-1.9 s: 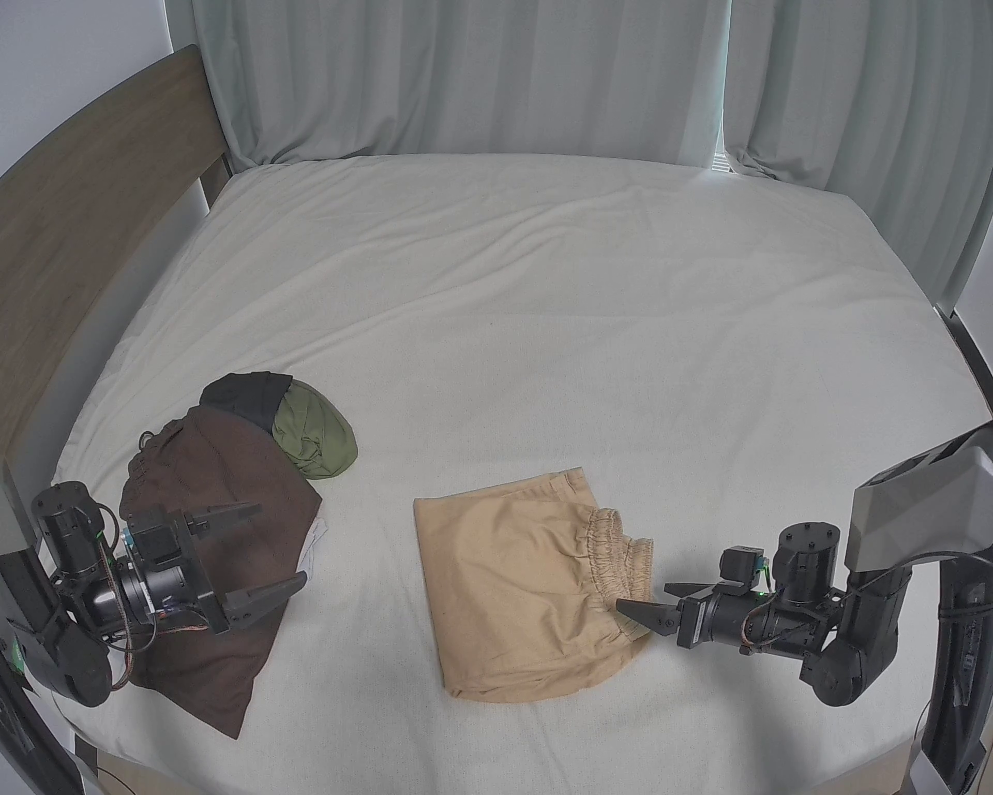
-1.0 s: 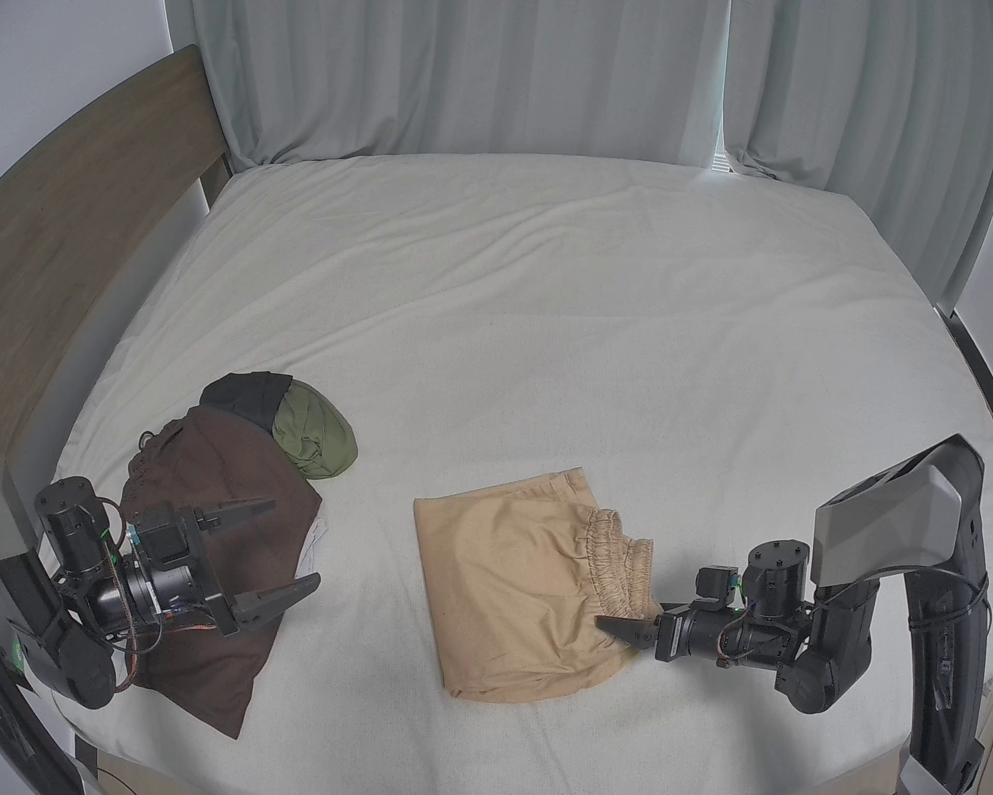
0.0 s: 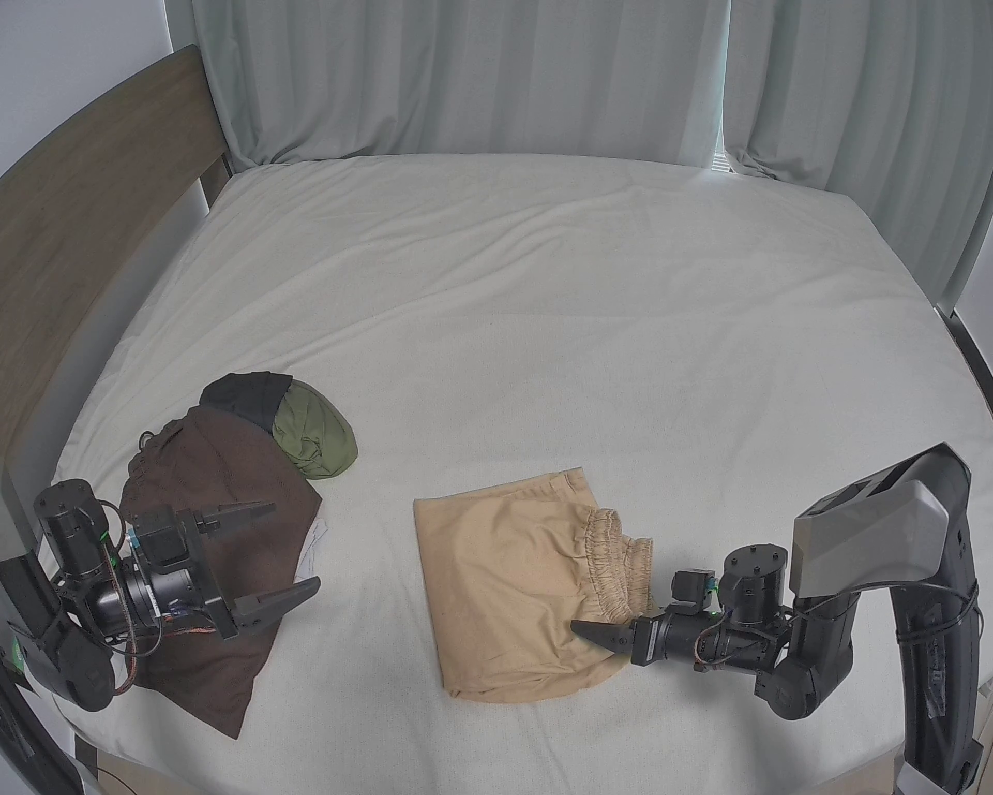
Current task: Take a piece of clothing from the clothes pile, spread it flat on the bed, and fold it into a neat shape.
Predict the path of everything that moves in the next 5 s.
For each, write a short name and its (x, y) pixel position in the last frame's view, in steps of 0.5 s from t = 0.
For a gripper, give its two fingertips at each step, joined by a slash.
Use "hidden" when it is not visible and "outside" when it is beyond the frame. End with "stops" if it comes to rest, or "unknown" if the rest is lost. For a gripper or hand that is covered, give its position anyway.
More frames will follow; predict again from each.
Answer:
tan folded shorts: (529, 588) (527, 588) (526, 587) (525, 585) (528, 575) (537, 559) (538, 522) (529, 469) (526, 421) (514, 388) (511, 388)
robot's right gripper: (573, 621)/(620, 609) (565, 621)/(612, 610) (586, 620)/(594, 618) (577, 614)/(585, 611) (574, 593)/(582, 590) (570, 554)/(578, 551) (564, 500)/(571, 497) (560, 434)/(567, 433) (562, 380)/(569, 380) (550, 339)/(556, 342) (539, 352)/(545, 355)

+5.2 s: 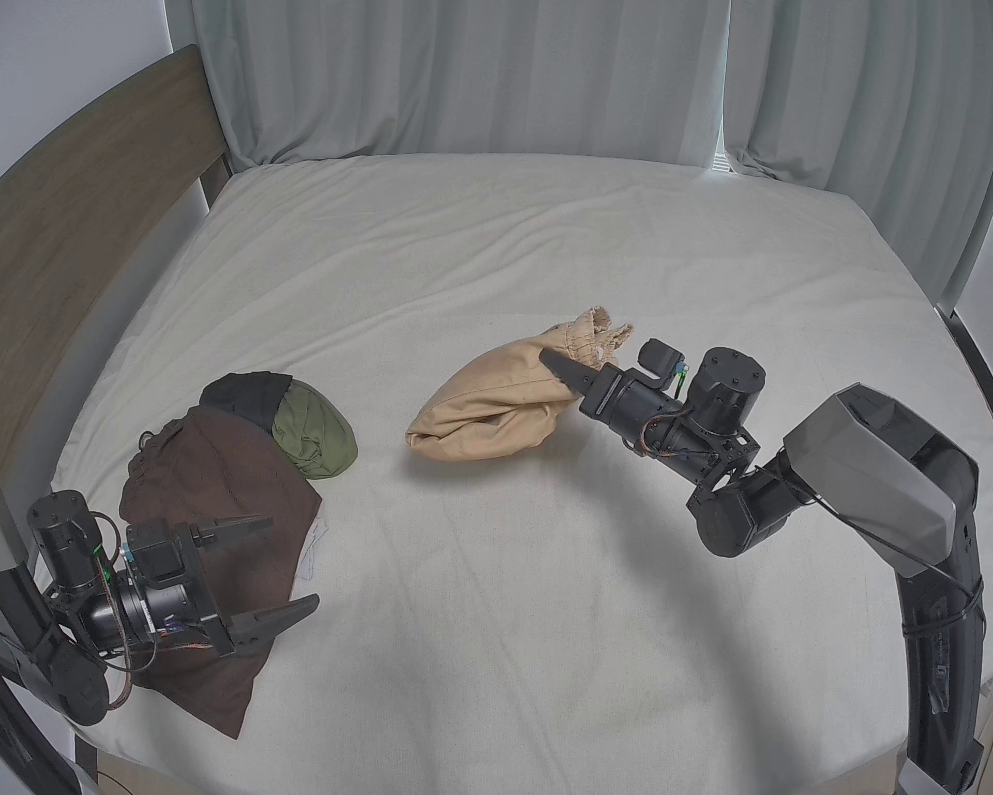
tan folded shorts: (511, 391) (506, 360) (509, 355) (511, 349) (514, 355) (519, 400) (532, 412) stops
robot's right gripper: (544, 352)/(550, 355) (540, 317)/(546, 320) (540, 296)/(546, 300) (542, 286)/(548, 290) (544, 321)/(550, 324) (552, 400)/(558, 403) (570, 429)/(578, 432) (559, 446)/(598, 452) (540, 516)/(585, 509) (504, 500)/(548, 489) (521, 375)/(561, 385)

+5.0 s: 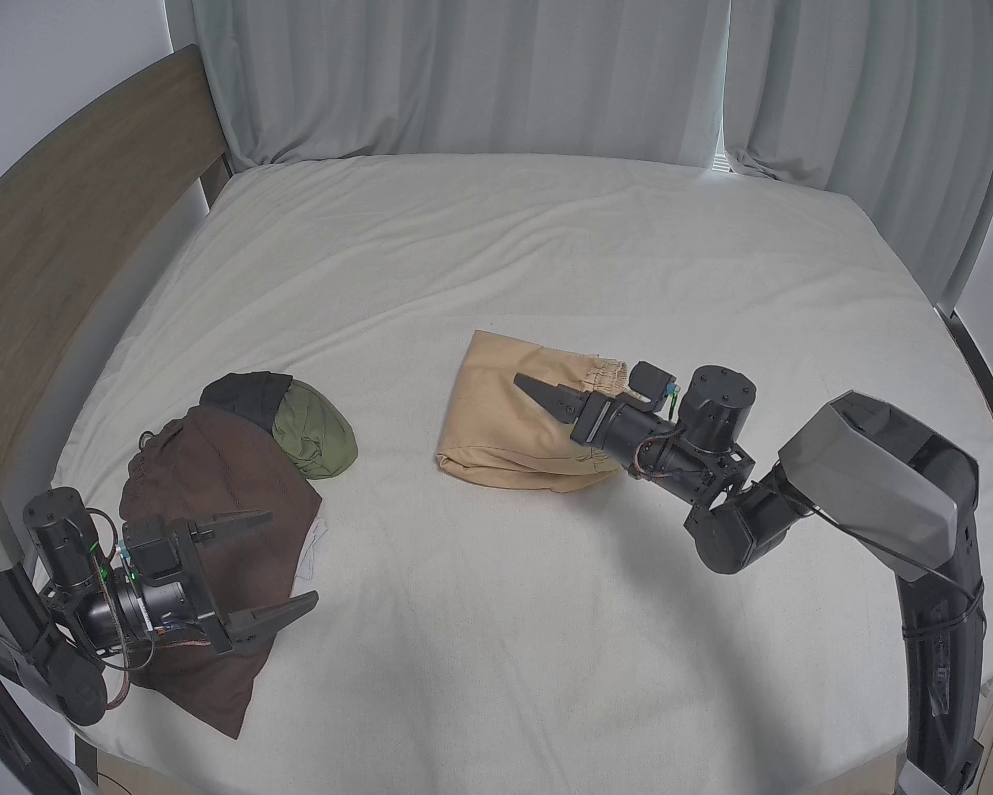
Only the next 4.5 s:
robot's left gripper: (272, 518)/(314, 597) (273, 522)/(314, 600) (277, 526)/(317, 606) (282, 524)/(319, 612) (315, 560)/(348, 670) (350, 591)/(378, 716) (327, 579)/(362, 720) (300, 614)/(344, 772) (220, 663)/outside (138, 712)/outside
robot's right gripper: (521, 375)/(561, 385) (556, 399)/(592, 411) (560, 417)/(597, 428) (583, 387)/(629, 392) (669, 442)/(729, 412) (795, 443)/(846, 408) (921, 474)/(964, 432) (961, 573)/outside (934, 658)/(989, 598) (944, 656)/outside

